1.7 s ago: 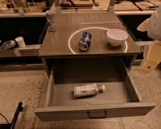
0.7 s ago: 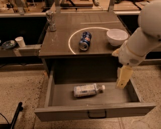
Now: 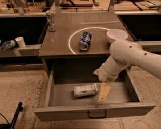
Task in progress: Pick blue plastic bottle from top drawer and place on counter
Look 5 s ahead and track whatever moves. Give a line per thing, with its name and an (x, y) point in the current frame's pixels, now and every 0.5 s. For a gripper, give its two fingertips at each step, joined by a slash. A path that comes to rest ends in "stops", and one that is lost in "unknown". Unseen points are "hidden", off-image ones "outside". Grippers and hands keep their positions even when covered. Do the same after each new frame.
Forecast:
clear plastic bottle with blue label: (88, 90) (88, 90) (89, 93) (89, 96) (89, 96) (89, 95) (89, 95) (89, 96) stops
robot gripper with yellow fingers: (101, 101)/(94, 73) (95, 104)/(87, 78) (94, 104)/(86, 84) (93, 103)/(87, 88) (92, 100)/(85, 82) (92, 98)/(82, 76) (94, 101)/(82, 74) (96, 103)/(83, 73) (97, 103)/(86, 76) (97, 100)/(90, 82) (101, 103)/(91, 86)

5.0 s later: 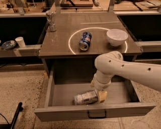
clear plastic bottle with blue label: (89, 97) (89, 97) (88, 96) (86, 95) (82, 91) (77, 77) (73, 57) (71, 35) (71, 29) (70, 29) (66, 25)
robot gripper with yellow fingers: (101, 103)/(91, 86) (100, 103)/(89, 86) (98, 102)/(88, 86) (94, 99)/(87, 87) (91, 95)/(84, 83) (87, 82)/(81, 69) (84, 64)/(79, 50) (80, 44)/(78, 31) (79, 39)/(78, 27) (77, 39)/(77, 27) (72, 34)/(74, 23)

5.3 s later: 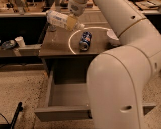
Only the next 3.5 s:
clear plastic bottle with blue label: (64, 21) (63, 27) (61, 32) (60, 33) (59, 33) (59, 34) stops
robot gripper with yellow fingers: (69, 31)/(71, 20) (66, 35)/(69, 25) (64, 40)/(66, 30) (62, 41)/(65, 31) (62, 41)/(65, 31) (61, 40)/(64, 29) (59, 39)/(63, 27) (60, 36)/(62, 26)

